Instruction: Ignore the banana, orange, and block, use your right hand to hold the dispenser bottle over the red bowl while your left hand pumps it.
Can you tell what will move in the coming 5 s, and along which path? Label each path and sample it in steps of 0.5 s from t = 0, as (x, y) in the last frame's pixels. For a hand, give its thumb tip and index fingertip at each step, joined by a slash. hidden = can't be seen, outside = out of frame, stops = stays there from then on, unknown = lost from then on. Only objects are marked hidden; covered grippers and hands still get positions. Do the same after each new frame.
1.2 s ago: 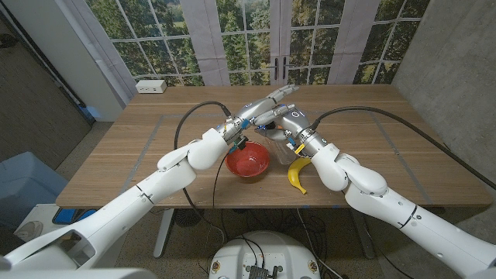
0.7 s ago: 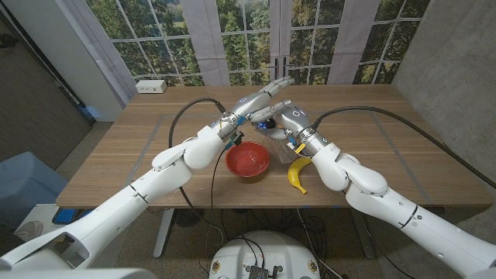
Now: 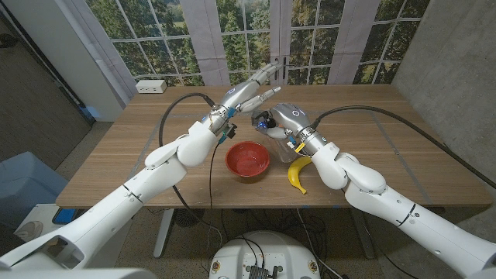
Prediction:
clear pump dispenser bottle: (280, 140) (280, 137) (281, 132) (283, 127) (286, 122) (290, 118) (294, 116) (301, 117) (307, 119) (310, 120) (311, 122)
left robot hand: (280, 88)/(281, 65) (266, 79)/(266, 59) (251, 74)/(250, 57) (238, 75)/(237, 61) (226, 76)/(225, 64) (218, 79)/(217, 69) (211, 81)/(211, 73) (206, 83)/(205, 76) (202, 86)/(202, 79) stops
right robot hand: (256, 129)/(258, 122) (260, 125)/(260, 118) (263, 119)/(263, 114) (269, 112)/(267, 107) (275, 106)/(272, 101) (280, 102)/(277, 97) (286, 100)/(284, 95) (294, 100)/(292, 95) (301, 102)/(299, 97) (304, 105)/(303, 99) (305, 109)/(305, 102)

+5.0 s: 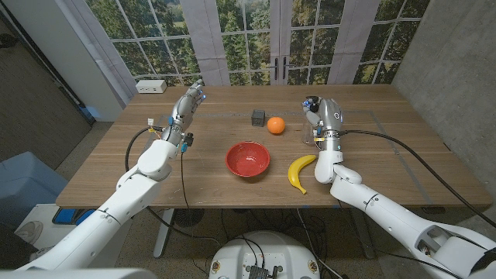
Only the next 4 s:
left robot hand: (201, 87)/(201, 81) (202, 86)/(202, 80) (202, 85)/(203, 79) (203, 85)/(203, 78) (203, 85)/(203, 79) (202, 86)/(202, 80) (198, 88)/(199, 83) (193, 93)/(195, 88) (191, 96)/(192, 91)
right robot hand: (305, 109)/(305, 102) (301, 107)/(309, 98) (299, 105)/(312, 93) (298, 102)/(313, 92) (302, 97)/(313, 95) (312, 90)/(313, 94) (322, 86)/(315, 92) (332, 84)/(319, 91) (338, 84)/(323, 91)

